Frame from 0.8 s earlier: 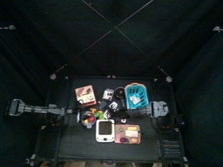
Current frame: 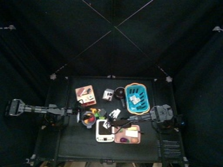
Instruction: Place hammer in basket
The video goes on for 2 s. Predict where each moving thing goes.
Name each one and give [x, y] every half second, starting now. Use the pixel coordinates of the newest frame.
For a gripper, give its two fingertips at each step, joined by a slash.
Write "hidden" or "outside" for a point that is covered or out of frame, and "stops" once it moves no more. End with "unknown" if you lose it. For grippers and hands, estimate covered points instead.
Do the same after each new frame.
small toy hammer: [101, 113] [113, 112] [127, 102] [133, 97] [132, 98]
right gripper: [103, 113]/[102, 115] [115, 113]/[113, 114] [129, 103]/[127, 105] [135, 97]/[133, 99] [134, 98]/[132, 99]

